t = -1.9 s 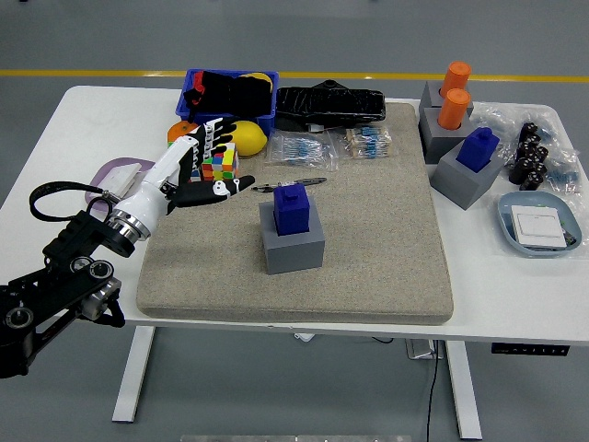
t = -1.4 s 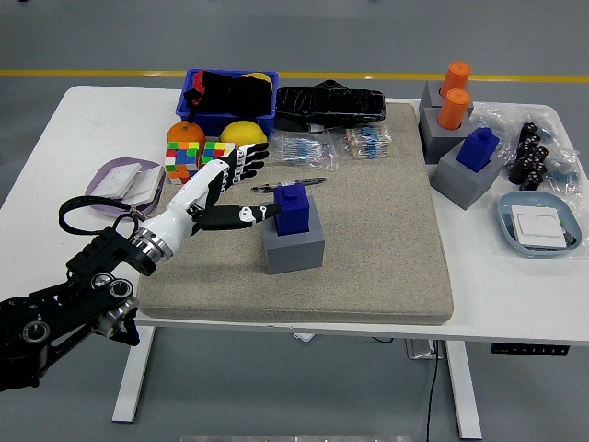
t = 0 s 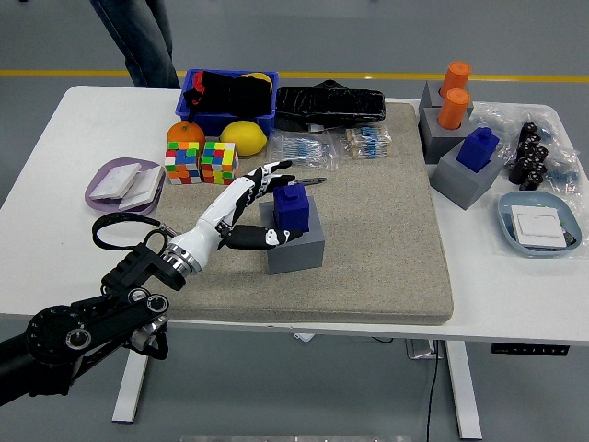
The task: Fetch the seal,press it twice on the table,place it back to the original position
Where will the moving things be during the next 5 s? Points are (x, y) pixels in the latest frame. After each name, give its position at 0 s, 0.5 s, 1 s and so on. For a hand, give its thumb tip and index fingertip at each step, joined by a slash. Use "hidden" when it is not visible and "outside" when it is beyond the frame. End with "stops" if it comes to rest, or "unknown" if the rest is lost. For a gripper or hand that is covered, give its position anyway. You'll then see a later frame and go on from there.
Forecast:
blue block seal: (292, 210) (292, 210) (292, 210) (292, 210) (294, 212) (295, 208) (291, 191) (252, 173) (228, 185) (211, 202) (204, 213)
black and white robot hand: (301, 233)/(291, 163) (301, 228)/(292, 161) (299, 227)/(291, 166) (299, 229)/(293, 168) (301, 230)/(295, 170) (303, 225)/(297, 165) (299, 207)/(290, 147) (260, 185)/(249, 130) (237, 194)/(223, 145) (221, 210)/(205, 165) (214, 219)/(198, 176)

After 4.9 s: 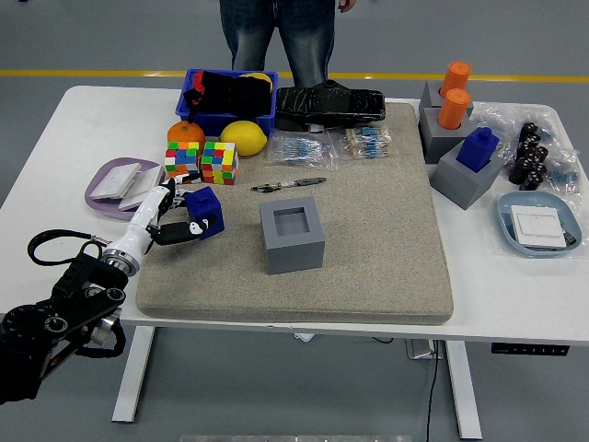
blue block seal: (204, 213) (205, 213) (212, 198) (245, 176) (285, 193) (294, 201) (291, 203) (290, 206) stops
black and white robot hand: (214, 219)/(199, 175) (215, 221)/(199, 179) (222, 208)/(201, 164) (254, 189)/(235, 138) (293, 208)/(285, 151) (301, 216)/(295, 161) (298, 217)/(294, 162) (297, 219)/(294, 165) (298, 222)/(297, 168) stops

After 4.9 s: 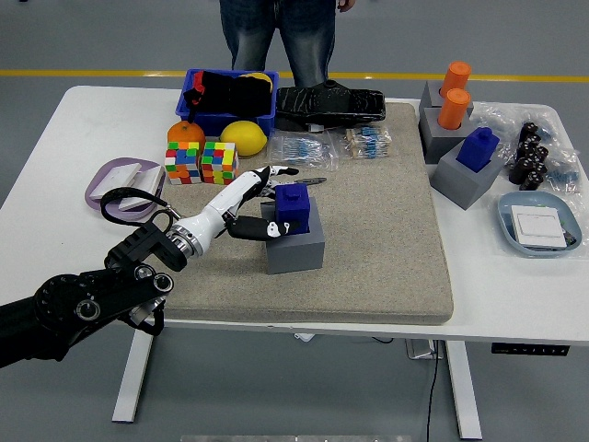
black and white robot hand: (298, 225)/(297, 171) (297, 227)/(294, 174) (297, 229)/(298, 176) (300, 235)/(297, 174) (295, 203)/(283, 158) (241, 127)/(233, 105) (168, 83)/(157, 66) (97, 61)/(82, 48) (52, 49)/(33, 39) (37, 49)/(16, 39) (35, 50)/(14, 39)

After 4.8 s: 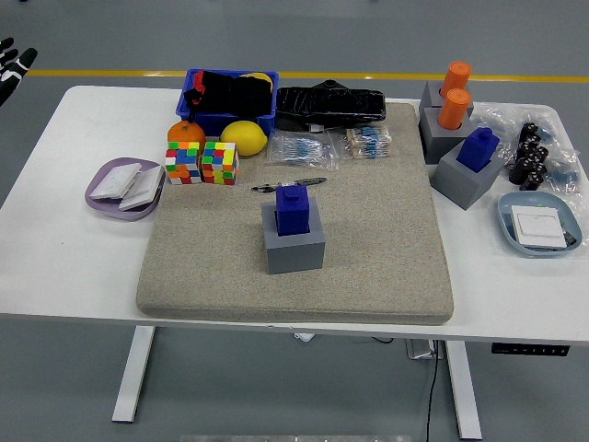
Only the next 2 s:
black and white robot hand: (34, 51)/(13, 40) (37, 49)/(15, 38) (40, 46)/(18, 35) (45, 41)/(24, 30) (48, 37)/(28, 27)

